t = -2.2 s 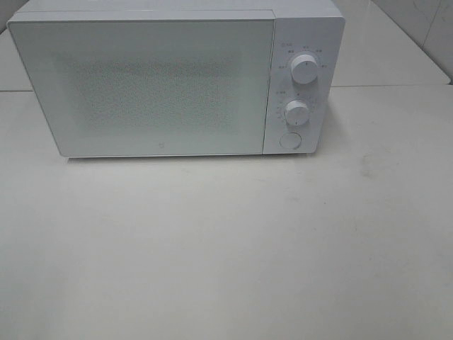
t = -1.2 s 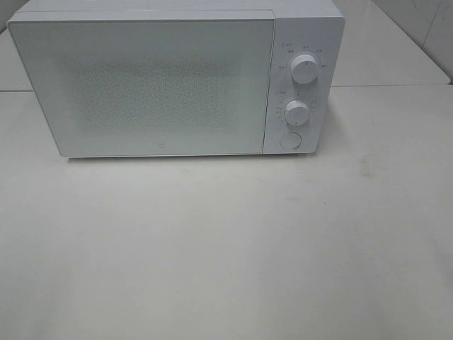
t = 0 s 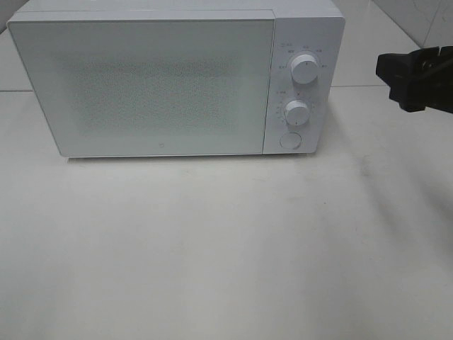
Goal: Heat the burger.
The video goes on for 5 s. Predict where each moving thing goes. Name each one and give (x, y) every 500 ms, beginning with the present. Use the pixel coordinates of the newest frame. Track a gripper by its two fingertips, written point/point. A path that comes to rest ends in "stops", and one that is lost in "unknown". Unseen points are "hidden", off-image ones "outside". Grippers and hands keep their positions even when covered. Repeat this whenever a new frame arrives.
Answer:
black robot gripper: (419, 101)/(425, 101) (422, 113)/(427, 113) (391, 132)/(396, 132) (344, 150)/(350, 150) (319, 158)/(324, 158) (319, 156)/(324, 157) (322, 156)/(324, 159) (321, 159)/(322, 163) (325, 160)/(325, 164) (314, 154)/(314, 159) (301, 147)/(301, 151)

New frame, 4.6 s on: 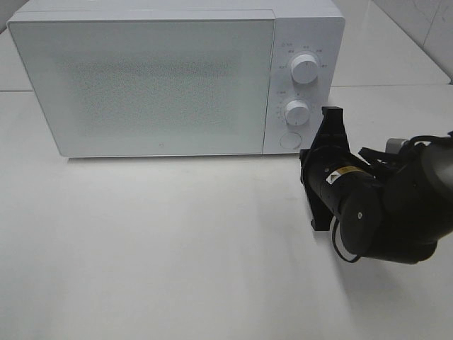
white microwave door: (150, 86) (150, 86) (150, 86) (150, 86) (150, 86) (129, 116) (108, 143) (95, 154) stops
black robot gripper: (311, 153)/(311, 157) (298, 145)/(298, 149) (292, 141)/(292, 145) (292, 140)/(292, 143) (290, 138)/(290, 142) (289, 138)/(289, 141) (287, 138)/(287, 141) (286, 138)/(286, 142) (289, 134)/(289, 138) (291, 138)/(292, 142) (282, 143)/(285, 146)

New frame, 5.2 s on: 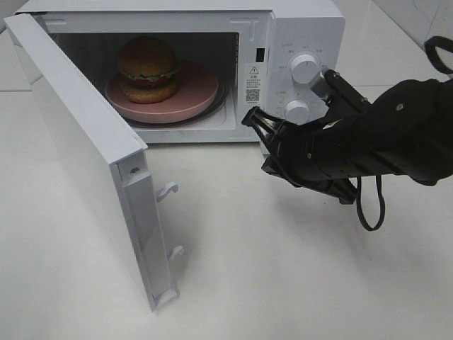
black robot gripper: (275, 144)/(279, 147) (280, 154)/(288, 158) (285, 163)/(298, 169) (290, 173)/(307, 180) (294, 174)/(333, 164) (293, 146)/(315, 119) (287, 146)/(299, 107) (260, 144)/(268, 102) (231, 140)/(238, 100) (210, 134)/(215, 97) (197, 131)/(201, 96)

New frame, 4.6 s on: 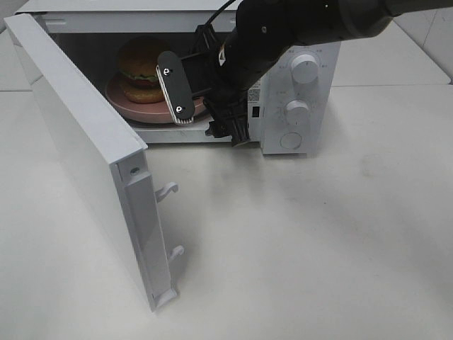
pink plate: (162, 92) (162, 92) (162, 92) (162, 92) (166, 91) (176, 90) (177, 98) (170, 103) (172, 109) (191, 119) (213, 131)
burger with lettuce and tomato: (148, 70) (148, 70) (148, 70) (148, 70) (152, 69) (163, 69) (163, 78) (153, 79) (152, 83) (172, 91) (196, 101)
black robot gripper: (207, 132)/(211, 96) (195, 131)/(199, 96) (185, 131)/(188, 97) (182, 135)/(184, 102) (180, 124)/(180, 110) (188, 122)/(188, 113) (190, 130)/(189, 121) (196, 132)/(194, 123) (208, 137)/(205, 127) (231, 151)/(227, 141) (257, 168)/(252, 156)

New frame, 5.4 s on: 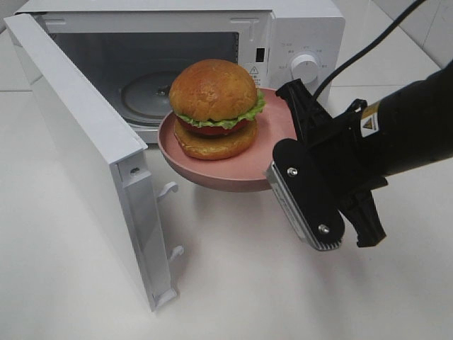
pink plate: (231, 140) (270, 156) (322, 176) (405, 182) hidden hidden hidden hidden hidden hidden hidden
burger with lettuce and tomato: (215, 109) (247, 120) (287, 132) (372, 134) hidden hidden hidden hidden hidden hidden hidden
black robot gripper: (277, 181)/(273, 169) (313, 216)/(305, 199) (363, 246)/(354, 227) (438, 251)/(432, 232) outside outside outside outside outside outside (436, 273)/(445, 257)

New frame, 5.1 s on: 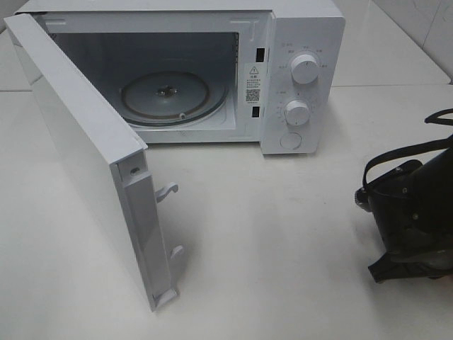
pink plate: hidden (452, 256) (452, 248) stops
black robot gripper: (430, 273)/(440, 256) (422, 270)/(440, 253) (422, 258)/(443, 248) (425, 261)/(447, 256) (437, 249)/(452, 244) outside outside outside outside outside outside

